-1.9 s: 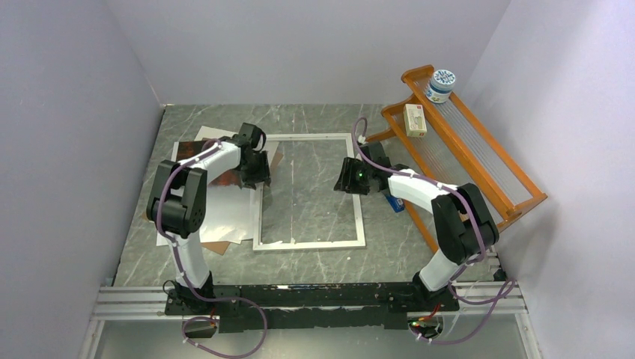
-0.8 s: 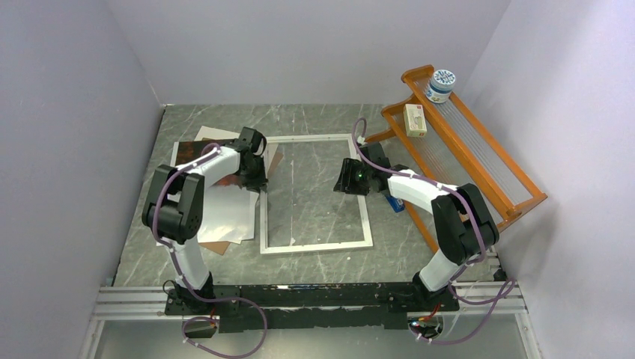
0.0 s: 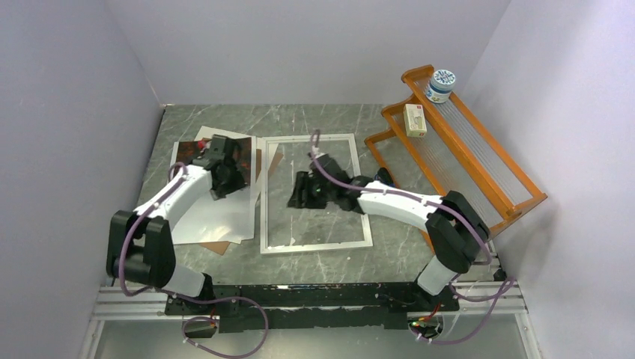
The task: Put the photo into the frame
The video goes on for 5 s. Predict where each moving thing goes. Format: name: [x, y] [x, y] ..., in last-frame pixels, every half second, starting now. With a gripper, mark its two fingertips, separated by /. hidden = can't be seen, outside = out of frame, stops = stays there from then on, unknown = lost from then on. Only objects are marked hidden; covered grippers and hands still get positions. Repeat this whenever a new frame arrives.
robot's left gripper: [225, 195]/[239, 188] [187, 177]/[202, 163] [187, 182]/[203, 168] [188, 186]/[201, 176] [190, 189]/[203, 180] [193, 189]/[205, 180] [194, 189]/[205, 181] [192, 186]/[204, 178] [204, 169]/[213, 161] [209, 168]/[217, 161] [201, 201]/[203, 200]
robot's right gripper: [289, 204]/[301, 205] [238, 227]/[258, 227] [235, 224]/[257, 225] [232, 224]/[246, 226] [229, 227]/[232, 227] [230, 229]/[240, 230] [220, 227]/[230, 228] [225, 221]/[236, 220] [239, 205]/[252, 203] [245, 200]/[258, 200] [239, 218]/[250, 222]

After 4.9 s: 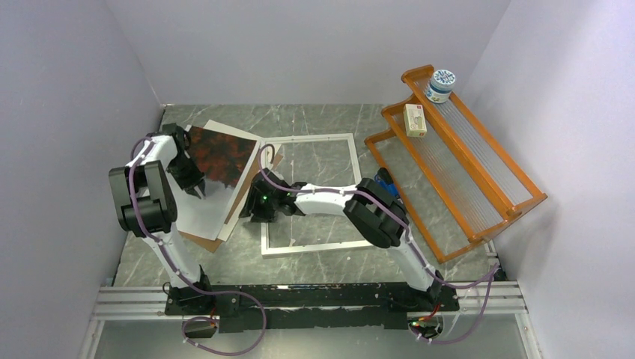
robot's left gripper: [201, 197]/[204, 195] [203, 213]/[203, 213] [203, 213]/[203, 213] [203, 213]/[203, 213] [203, 213]/[203, 213] [203, 213]/[203, 213] [203, 213]/[203, 213] [203, 212]/[203, 212] [199, 203]/[200, 202] stops
robot's right gripper: [241, 217]/[251, 220] [230, 226]/[240, 231] [223, 223]/[232, 229] [228, 225]/[231, 227] [227, 224]/[229, 225] [226, 225]/[228, 226] [227, 226]/[227, 226] [236, 214]/[236, 214] [232, 208]/[235, 208] stops

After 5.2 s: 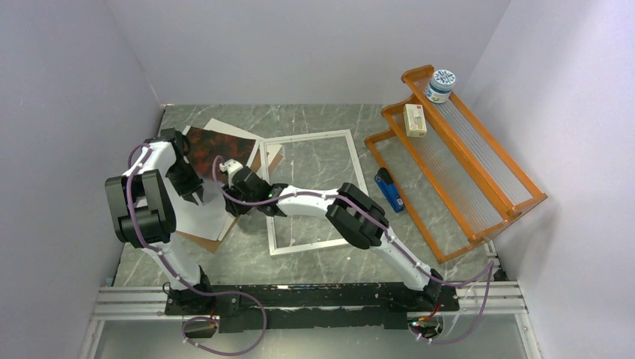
red and white photo: [202, 181] [202, 183] [202, 185] [203, 194] stops
cream mat border: [216, 178] [215, 183] [214, 188] [217, 194] stops
robot's left gripper: [198, 203]/[201, 201] [195, 204]/[202, 200] [193, 203]/[202, 198] [194, 204]/[201, 199] [202, 222]/[209, 216] [207, 233]/[208, 233] stops
robot's right gripper: [229, 211]/[235, 206] [233, 216]/[237, 210] [246, 224]/[249, 217] [252, 234]/[264, 227] [251, 242]/[269, 240] [248, 250]/[270, 250] [242, 242]/[260, 246] [232, 237]/[251, 241] [233, 222]/[253, 228] [237, 215]/[258, 220] [234, 223]/[252, 228]

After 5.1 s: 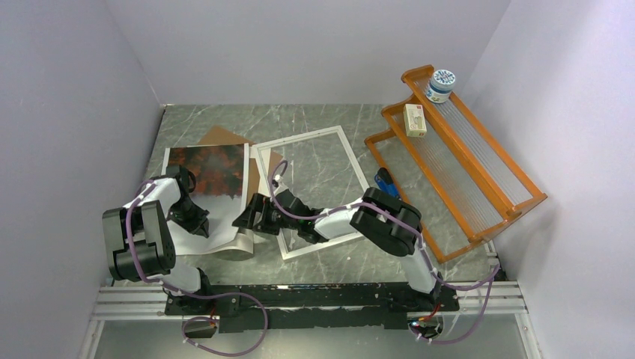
red and white photo: [202, 198] [202, 198] [202, 198] [202, 199] [201, 199] [198, 201] [197, 201] [196, 199] [190, 193] [183, 191] [184, 201]
cream mat border: [216, 196] [216, 197] [216, 197] [216, 198] [215, 198] [212, 198] [211, 197] [209, 196] [201, 190] [185, 185] [177, 184]
robot's left gripper: [207, 237]/[207, 236] [207, 236]/[207, 236] [207, 236]/[207, 236] [207, 236]/[207, 236] [207, 236]/[207, 236] [207, 236]/[207, 236] [208, 235]/[208, 235] [201, 217]/[202, 216] [169, 180]/[181, 168] [157, 167]/[177, 149] [157, 161]/[178, 142]
robot's right gripper: [233, 224]/[252, 229] [233, 242]/[254, 235] [235, 254]/[253, 235] [243, 255]/[260, 233] [246, 249]/[257, 229] [253, 242]/[254, 231] [253, 239]/[252, 229] [247, 232]/[247, 231] [240, 215]/[240, 215] [223, 203]/[223, 202] [227, 193]/[227, 193]

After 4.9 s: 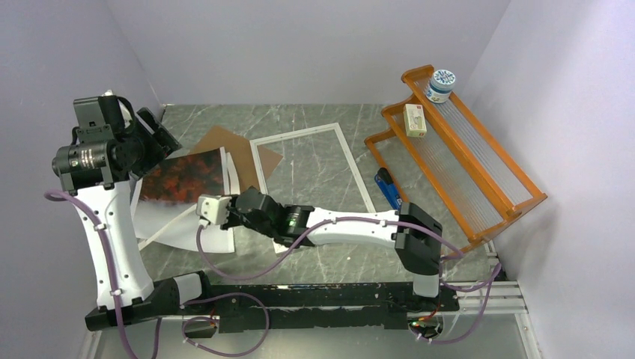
red and white photo: [183, 199] [190, 212] [199, 207] [207, 201] [214, 196] stops
cream mat border: [179, 185] [162, 171] [177, 126] [193, 82] [209, 43] [235, 76] [261, 109] [273, 147] [288, 166] [285, 173] [281, 175]
robot's left gripper: [158, 163]/[179, 144] [142, 153]/[166, 132] [125, 149]/[153, 128] [152, 135]/[179, 119] [169, 139]/[193, 124] [194, 155]/[213, 137] [194, 153]/[211, 133] [176, 167]/[193, 142] [216, 192]/[229, 170] [234, 182]/[239, 159] [244, 173]/[244, 164]
robot's right gripper: [227, 197]/[227, 197] [219, 152]/[219, 152] [225, 125]/[225, 124] [249, 99]/[249, 99] [264, 88]/[264, 88] [335, 110]/[335, 110] [326, 132]/[326, 131] [331, 187]/[331, 187] [339, 197]/[339, 196] [333, 200]/[334, 200] [332, 201]/[332, 201]

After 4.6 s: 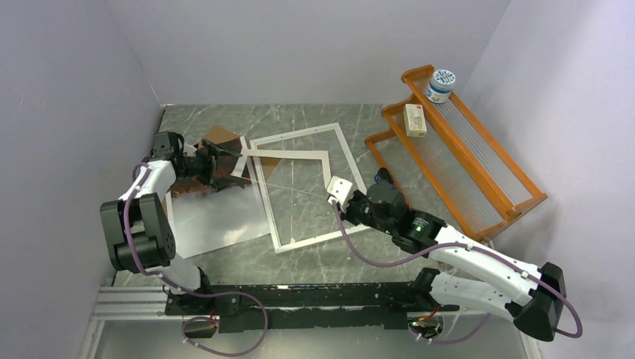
cream mat border: [283, 175] [281, 175] [286, 178] [292, 181] [296, 180] [302, 178] [309, 176] [311, 177] [311, 180] stops
robot's left gripper: [238, 179]/[241, 156] [246, 174]/[246, 172] [245, 172]/[245, 172] [251, 168]/[251, 168] [266, 165]/[266, 165] [280, 172]/[280, 172] [283, 176]/[283, 176] [283, 172]/[283, 172] [276, 186]/[286, 175] [259, 192]/[275, 177] [240, 202]/[258, 188]
robot's right gripper: [332, 201]/[333, 200] [332, 201]/[332, 201] [325, 216]/[336, 193] [320, 224]/[327, 197] [315, 186]/[334, 180] [338, 182]/[356, 186] [344, 186]/[362, 192] [345, 187]/[363, 194] [345, 189]/[362, 195] [343, 192]/[361, 198] [315, 213]/[321, 214]

